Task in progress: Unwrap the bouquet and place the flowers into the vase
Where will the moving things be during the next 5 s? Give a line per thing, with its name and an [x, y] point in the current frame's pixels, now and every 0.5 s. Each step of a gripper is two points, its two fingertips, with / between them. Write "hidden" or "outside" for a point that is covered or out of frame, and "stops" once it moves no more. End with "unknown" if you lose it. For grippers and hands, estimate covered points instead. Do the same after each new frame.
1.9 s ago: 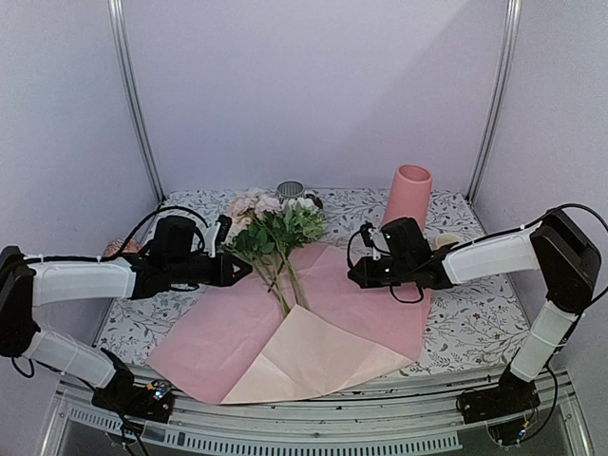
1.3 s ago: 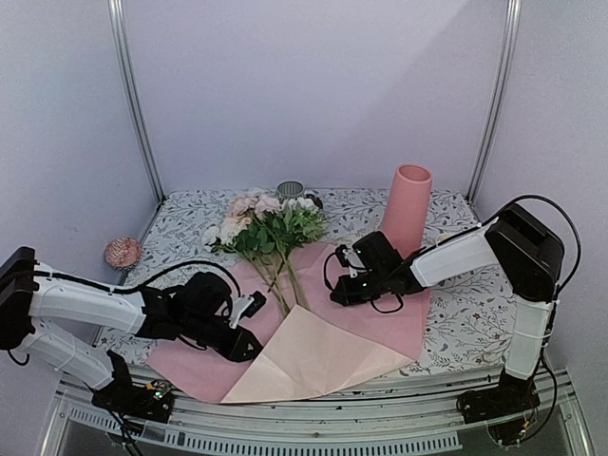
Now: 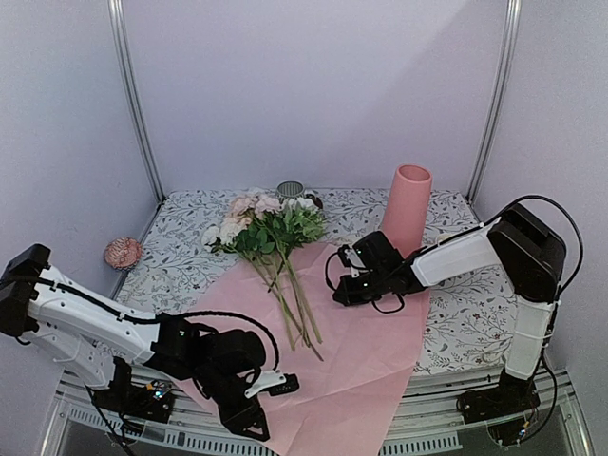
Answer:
robot's left gripper: [262, 428]/[267, 440] [255, 380]/[262, 389] [224, 313]/[253, 319] [239, 297]/[263, 294] [245, 297]/[268, 295] [248, 292]/[268, 291] [235, 285]/[252, 282] [229, 283]/[245, 280] [250, 283]/[266, 279] [280, 281]/[291, 277] [289, 286]/[296, 282]
robot's right gripper: [335, 297]/[338, 297] [332, 299]/[336, 298] [323, 307]/[329, 305] [317, 298]/[325, 296] [306, 298]/[314, 297] [300, 294]/[309, 292] [292, 293]/[300, 291] [289, 299]/[297, 298] [291, 293]/[303, 291] [307, 285]/[320, 283] [313, 286]/[326, 284]

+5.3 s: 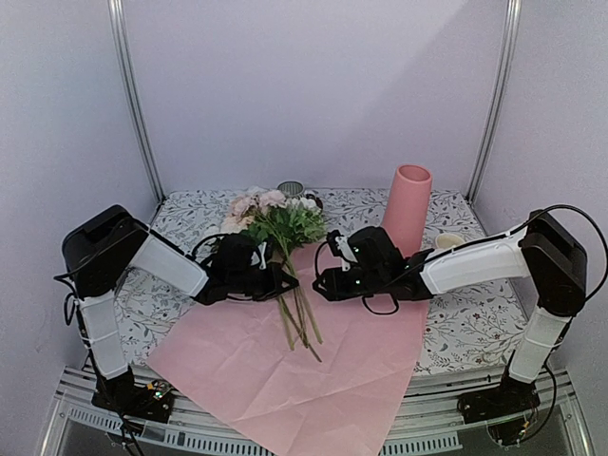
pink rose stem: [283, 256] [251, 223] [230, 195] [246, 180] [285, 178] [303, 178] [337, 164] [441, 84] [447, 50] [432, 59] [434, 107]
robot's left gripper: [295, 283]/[295, 283] [274, 257]/[274, 257] [245, 245]/[246, 245] [260, 258]/[260, 258] [293, 270]/[293, 270] [301, 277]/[301, 277] [293, 262]/[305, 286] [283, 258]/[297, 281] stops
robot's right gripper: [314, 286]/[327, 284] [315, 280]/[327, 279] [319, 265]/[329, 262] [322, 236]/[329, 230] [300, 257]/[303, 248] [292, 252]/[293, 246] [324, 223]/[325, 222] [428, 129]/[430, 129] [434, 101]/[436, 101] [426, 102]/[427, 102] [422, 141]/[423, 141]

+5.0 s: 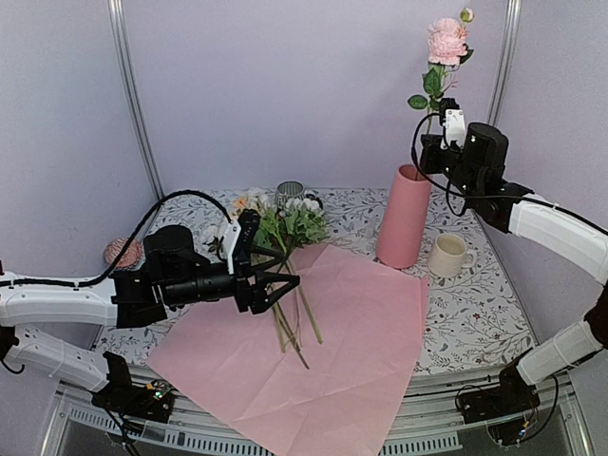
pink rose stem: [434, 105] [424, 139] [415, 166] stops
peach poppy stem: [263, 263] [263, 263] [263, 263] [263, 263] [263, 263] [263, 263] [261, 262] [258, 260] [254, 255] [246, 229] [252, 241]
cream rose stem: [259, 268] [259, 268] [259, 268] [259, 268] [259, 268] [259, 268] [259, 266] [258, 264] [256, 258] [246, 232] [248, 256]
robot's left gripper: [284, 258]/[299, 280] [284, 258]/[299, 280] [267, 253]/[295, 275] [255, 259]/[279, 267] [257, 283]/[268, 283] [275, 294]/[283, 293] [272, 292]/[282, 290] [272, 296]/[279, 295] [264, 285]/[266, 285] [243, 259]/[245, 258] [248, 282]/[250, 282]
robot's right gripper: [423, 137]/[425, 137] [408, 161]/[425, 161] [411, 171]/[433, 171] [370, 200]/[387, 194] [335, 243]/[353, 234] [325, 258]/[343, 251] [324, 259]/[342, 251] [326, 265]/[344, 258] stops

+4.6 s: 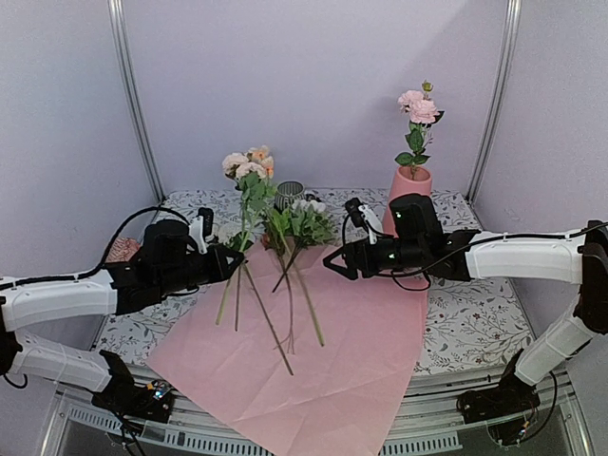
peach poppy stem: [245, 226] [253, 243] [257, 236] [257, 200] [257, 171] [258, 167] [262, 165] [311, 163] [428, 109] [438, 83] [449, 56]
cream rose stem: [244, 228] [249, 261] [252, 278] stops
robot's left gripper: [239, 257]/[242, 256] [251, 289]/[253, 289] [248, 271]/[249, 271] [237, 262]/[238, 262] [227, 256]/[228, 257] [227, 262]/[227, 263] [228, 268]/[228, 269] [229, 260]/[234, 282] [231, 263]/[242, 280] [241, 260]/[255, 275] [244, 260]/[257, 274]
robot's right gripper: [324, 263]/[342, 256] [323, 263]/[340, 257] [319, 265]/[336, 259] [287, 252]/[300, 246] [253, 215]/[262, 211] [247, 200]/[253, 196] [248, 198]/[250, 196] [292, 213]/[293, 212] [394, 159]/[396, 159] [439, 106]/[441, 105] [452, 80]/[455, 80]

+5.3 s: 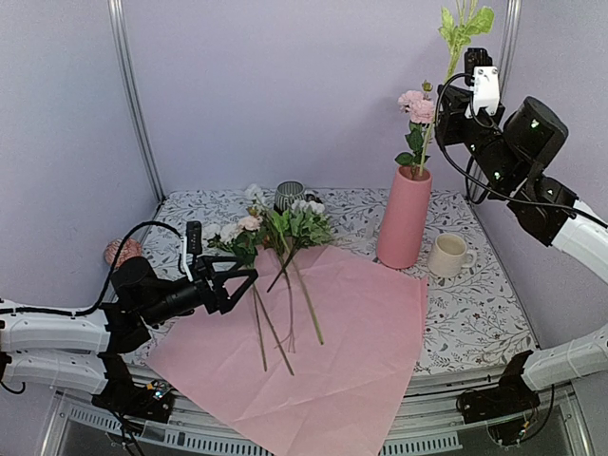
peach poppy stem: [456, 40] [447, 63] [442, 117] [437, 147] stops
robot's left gripper: [243, 260]/[257, 273] [243, 261]/[257, 274] [242, 263]/[257, 276] [242, 263]/[257, 276] [243, 264]/[259, 277] [242, 265]/[259, 276] [244, 272]/[263, 281] [247, 279]/[267, 286] [247, 289]/[263, 291] [240, 294]/[261, 297] [247, 294]/[260, 296]
robot's right gripper: [441, 88]/[443, 88] [434, 101]/[436, 101] [426, 155]/[428, 155] [416, 173]/[435, 176] [419, 180]/[448, 182] [421, 189]/[454, 192] [395, 217]/[418, 209] [364, 243]/[385, 233] [353, 254]/[378, 245] [345, 252]/[372, 246] [345, 260]/[370, 253]

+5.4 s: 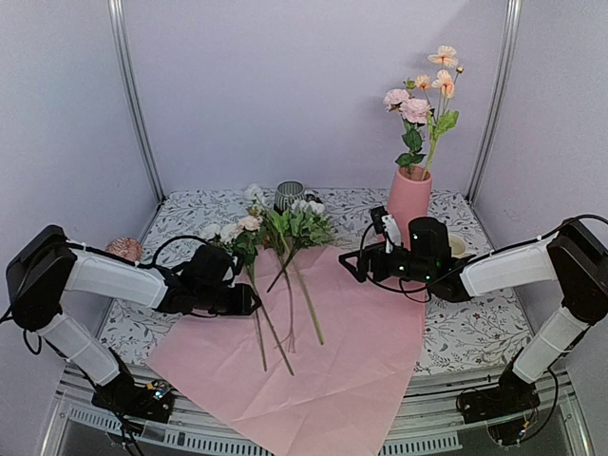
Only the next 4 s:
cream rose stem: [252, 278] [254, 275] [251, 255] [240, 217] [248, 192] [270, 193] [287, 189] [295, 189] [297, 188]
robot's left gripper: [247, 303]/[259, 303] [259, 310]/[263, 310] [248, 283]/[249, 283] [236, 272]/[236, 272] [248, 265]/[248, 265] [267, 269]/[267, 269] [282, 266]/[283, 266] [288, 268]/[288, 268] [289, 270]/[290, 271]
robot's right gripper: [340, 259]/[364, 250] [340, 259]/[364, 250] [339, 261]/[364, 251] [339, 256]/[364, 245] [349, 234]/[371, 231] [358, 239]/[371, 229] [322, 272]/[331, 257] [304, 259]/[310, 245] [285, 247]/[289, 240]

